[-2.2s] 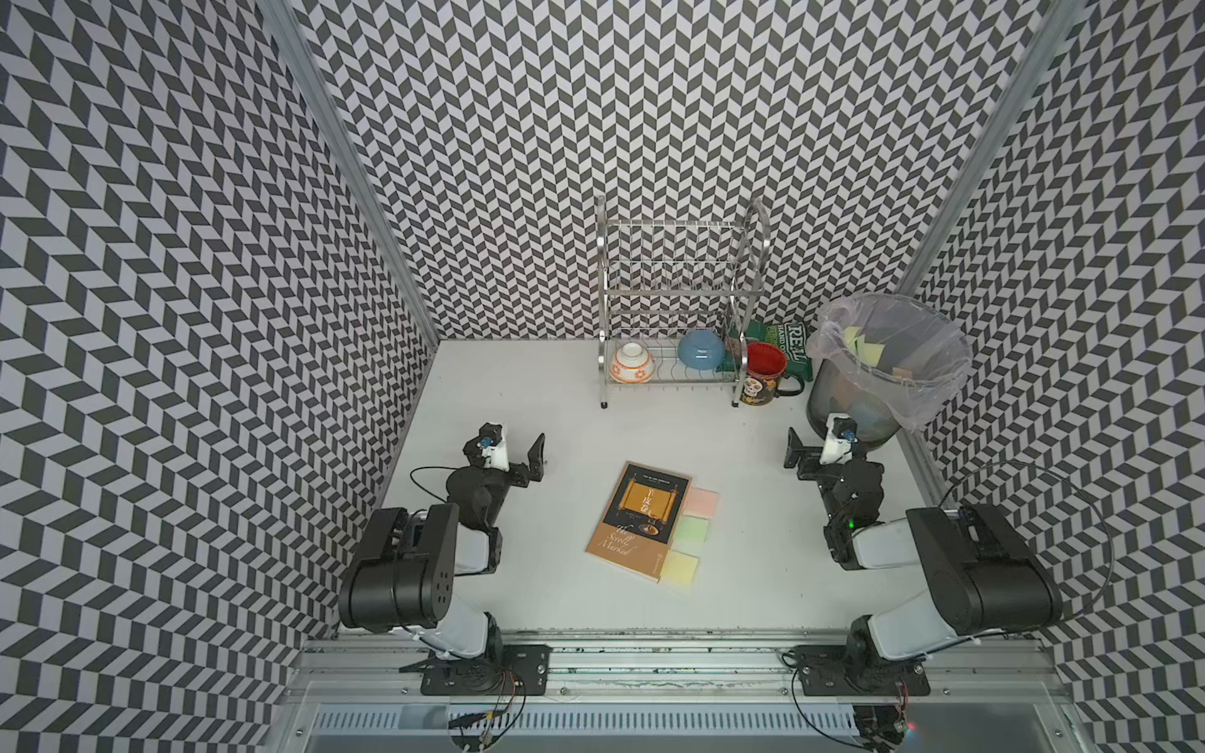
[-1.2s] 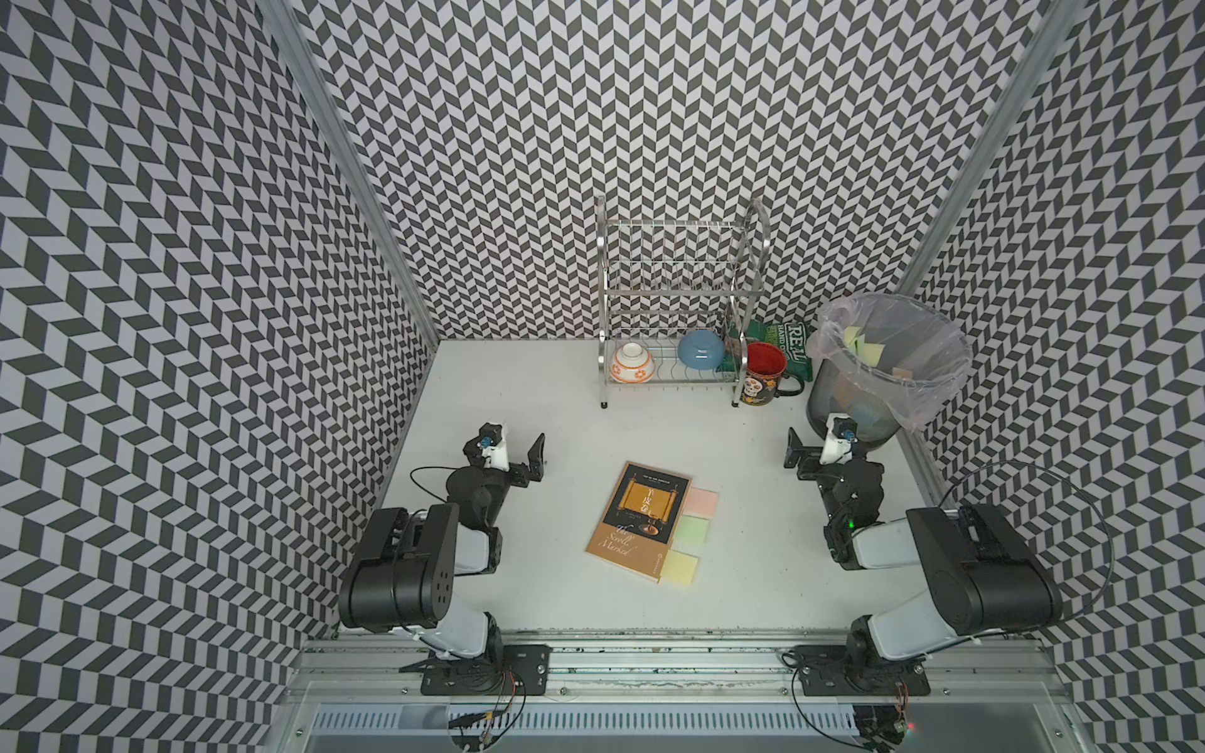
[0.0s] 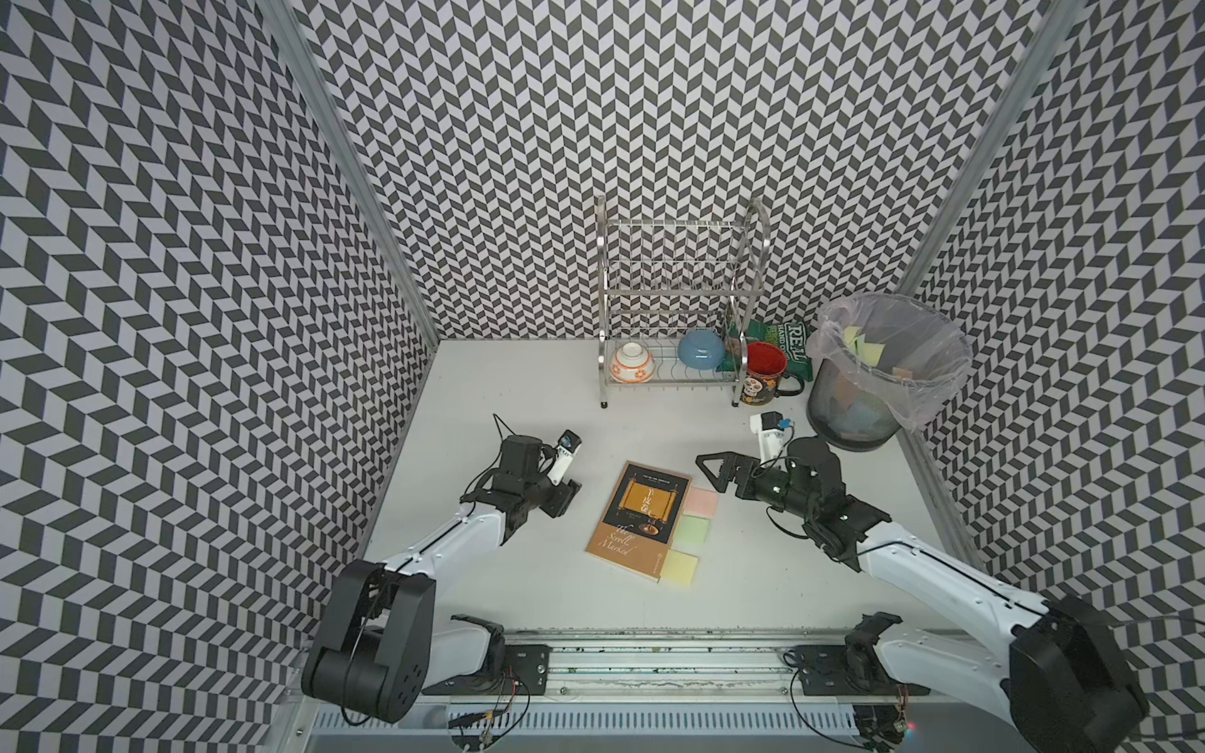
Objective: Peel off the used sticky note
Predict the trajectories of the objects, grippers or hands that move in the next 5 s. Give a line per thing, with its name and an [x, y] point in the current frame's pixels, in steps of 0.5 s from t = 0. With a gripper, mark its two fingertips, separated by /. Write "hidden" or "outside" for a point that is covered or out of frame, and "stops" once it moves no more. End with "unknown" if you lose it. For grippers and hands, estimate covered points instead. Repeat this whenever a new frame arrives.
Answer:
robot's left gripper: [554, 469]/[577, 486] [565, 486]/[588, 508] [570, 484]/[592, 507] [570, 484]/[592, 507] [569, 484]/[592, 507] [570, 484]/[592, 507] [570, 484]/[592, 506] [569, 483]/[592, 507] [564, 474]/[590, 503] [592, 493]/[613, 543] [609, 508]/[625, 561]
robot's right gripper: [697, 460]/[725, 466] [668, 486]/[697, 495] [662, 486]/[691, 498] [661, 488]/[690, 502] [656, 486]/[686, 500] [653, 485]/[681, 500] [648, 486]/[672, 499] [646, 488]/[663, 497] [648, 487]/[650, 488] [642, 475]/[643, 476] [638, 471]/[639, 472]

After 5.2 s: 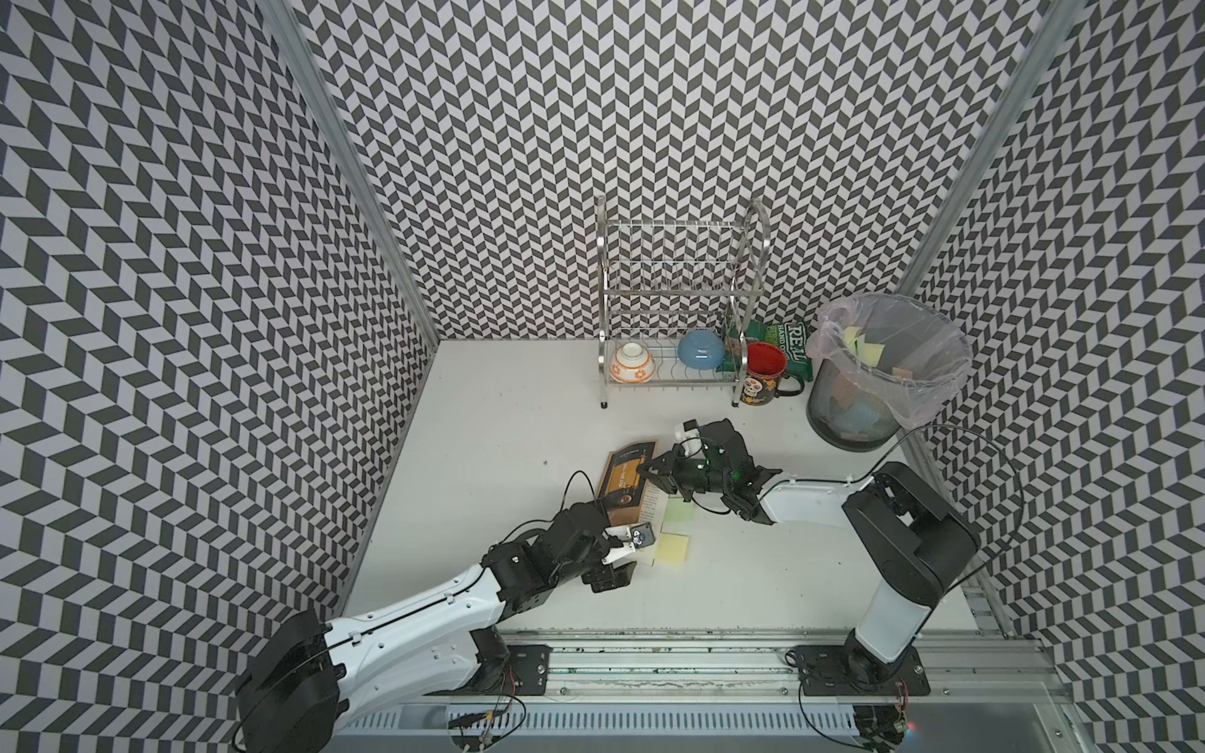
pink sticky note: [683, 486] [682, 485] [681, 484] [680, 484] [679, 484] [678, 484] [710, 465] [748, 420] [892, 314] hidden hidden
robot's left gripper: [615, 506]/[631, 558] [609, 495]/[629, 538] [617, 514]/[622, 525] [618, 510]/[619, 512] [616, 507]/[617, 509] [618, 514]/[619, 515] stops
robot's right gripper: [637, 469]/[638, 471] [635, 466]/[636, 468] [636, 463]/[637, 464] [651, 448]/[663, 462] [690, 475]/[703, 488] [683, 488]/[693, 498] [702, 467]/[704, 468] [754, 424]/[755, 425] [892, 321]/[894, 322] [886, 336]/[898, 348] [890, 312]/[914, 334]

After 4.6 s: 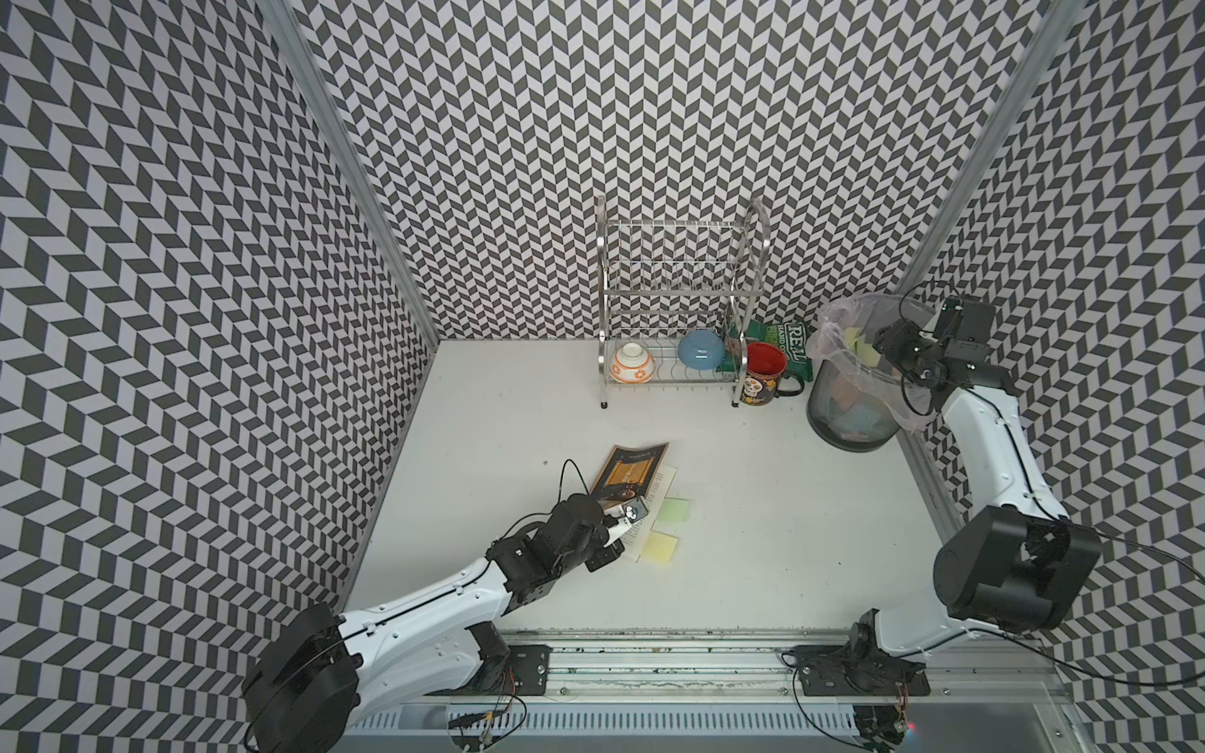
robot's left gripper: [619, 516]/[620, 518] [619, 517]/[624, 528] [602, 468]/[627, 514] [544, 467]/[576, 490] [541, 473]/[573, 494] [544, 471]/[576, 492] stops
robot's right gripper: [881, 331]/[901, 351] [892, 306]/[917, 328] [747, 392]/[770, 401] [653, 490]/[677, 496] [642, 501]/[665, 511] [640, 503]/[663, 514] [637, 501]/[659, 513] [636, 502]/[658, 514] [634, 500]/[655, 513] stops

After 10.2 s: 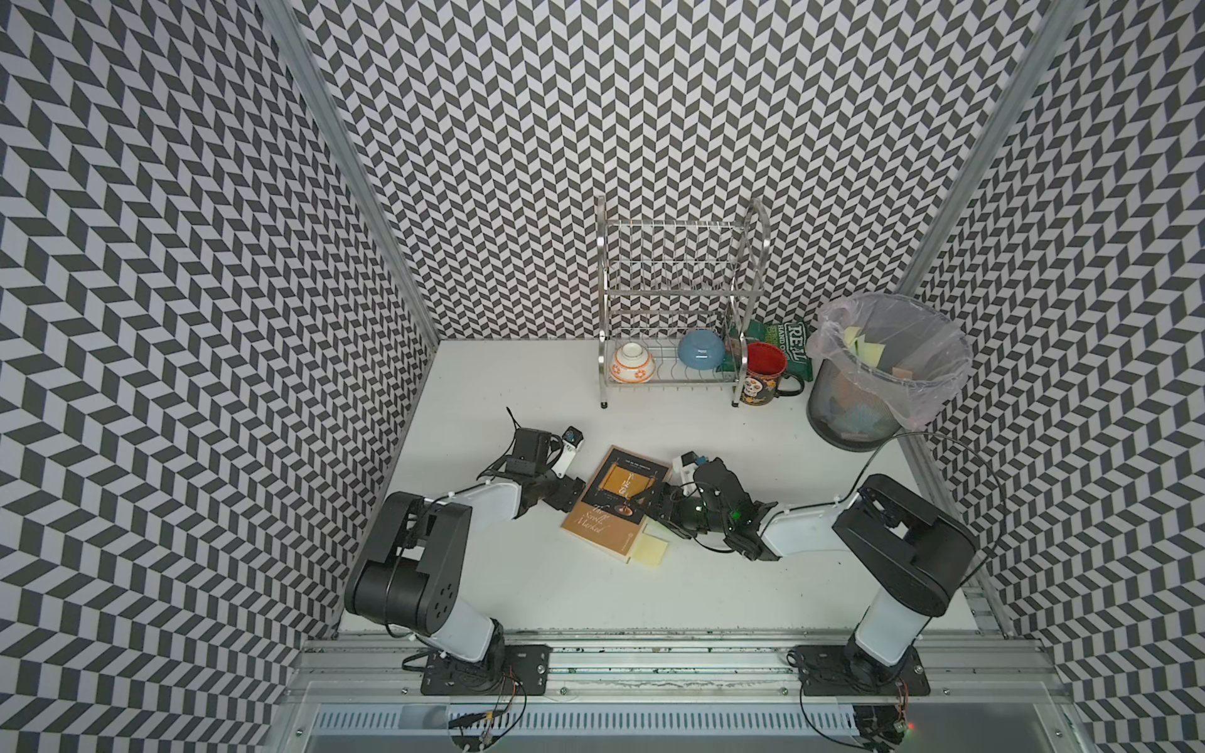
robot's left gripper: [553, 470]/[582, 489] [553, 469]/[582, 489] [553, 469]/[582, 489] [553, 469]/[582, 489] [553, 469]/[582, 489] [553, 469]/[582, 489] [553, 469]/[582, 489] [553, 469]/[582, 489] [553, 469]/[582, 489] [549, 470]/[579, 492] [571, 481]/[594, 527]
robot's right gripper: [630, 501]/[653, 516] [628, 500]/[650, 515] [628, 501]/[650, 515] [628, 500]/[651, 514] [627, 500]/[651, 513] [625, 496]/[649, 509] [624, 495]/[647, 508] [621, 491]/[644, 503] [619, 495]/[641, 506] [618, 495]/[631, 503] [613, 480]/[616, 482]

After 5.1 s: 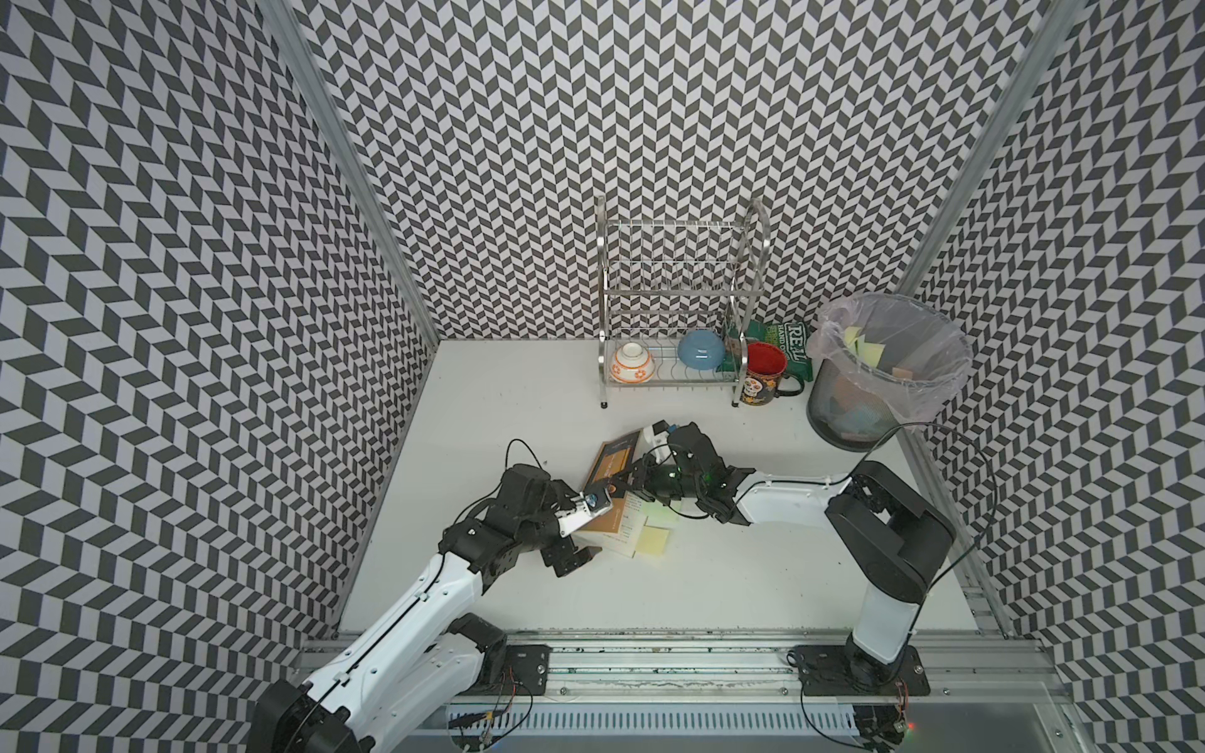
green sticky note: [663, 512] [662, 512] [661, 512] [661, 512] [659, 512] [657, 511] [651, 505] [648, 503] [650, 503] [666, 491] [682, 478]
robot's left gripper: [577, 497]/[597, 546] [586, 505]/[603, 553] [591, 505]/[597, 516] [591, 510]/[593, 514] [592, 510]/[596, 516] [594, 512]/[595, 514] [584, 504]/[586, 506] stops
robot's right gripper: [612, 478]/[615, 480] [612, 479]/[615, 481] [610, 474]/[616, 479] [623, 461]/[642, 472] [656, 492]/[677, 502] [661, 506]/[680, 518] [663, 509]/[666, 512] [662, 505]/[663, 505] [655, 502]/[668, 512] [649, 500]/[662, 509] [655, 501]/[656, 502]

